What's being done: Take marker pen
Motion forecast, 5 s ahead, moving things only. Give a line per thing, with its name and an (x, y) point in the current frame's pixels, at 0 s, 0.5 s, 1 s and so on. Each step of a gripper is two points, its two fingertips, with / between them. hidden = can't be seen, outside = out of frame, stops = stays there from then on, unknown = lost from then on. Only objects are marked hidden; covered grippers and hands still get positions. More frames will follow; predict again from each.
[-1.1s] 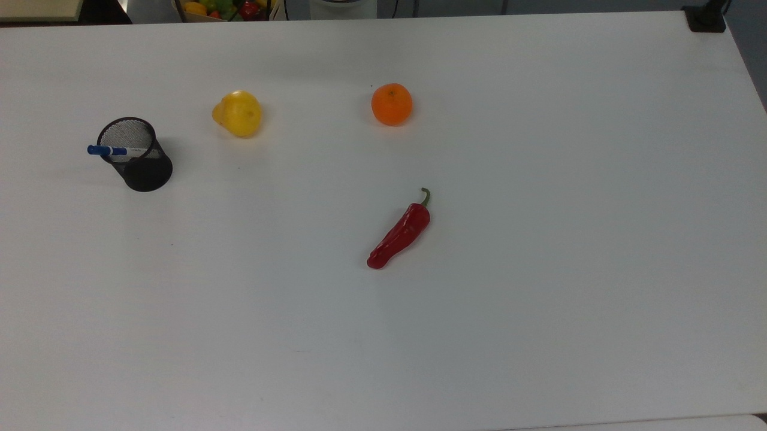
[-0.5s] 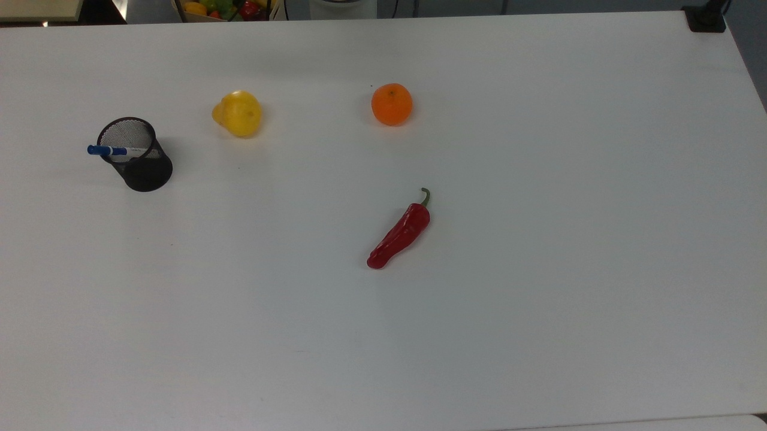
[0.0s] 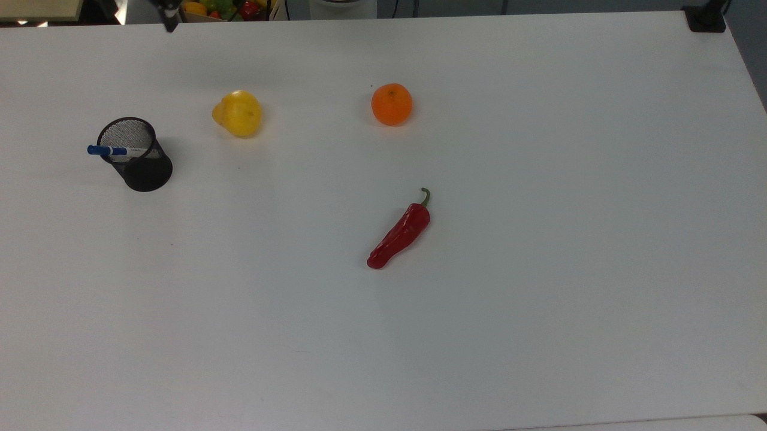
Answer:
blue and white marker pen: (122, 151) (122, 151) (122, 151) (122, 151) (122, 151) (123, 151) (124, 150) (116, 147) (97, 133) (98, 109) (148, 91)
gripper: (115, 16)/(170, 29) (69, 51)/(121, 72) (47, 88)/(88, 110) (55, 122)/(86, 145) (74, 143)/(99, 163) (90, 155)/(107, 168) (95, 160)/(102, 165) (86, 157)/(93, 162) (53, 138)/(60, 144) (42, 105)/(50, 110) (104, 97)/(112, 101)

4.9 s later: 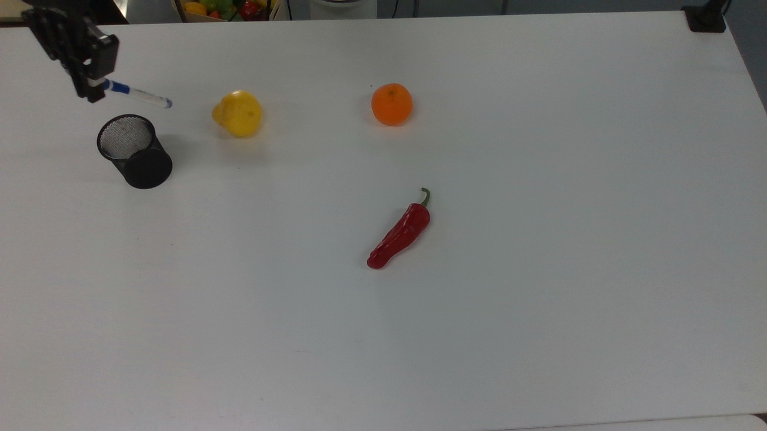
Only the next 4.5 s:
blue and white marker pen: (133, 92) (201, 87) (266, 84) hidden hidden hidden hidden (321, 127) stops
gripper: (86, 96)/(95, 100) (159, 98)/(168, 102) (244, 106)/(254, 109) (282, 124)/(292, 126) (302, 134)/(312, 135) (318, 142)/(327, 143) (314, 143)/(336, 145) (286, 136)/(337, 142) (243, 84)/(301, 92) (222, 41)/(281, 50)

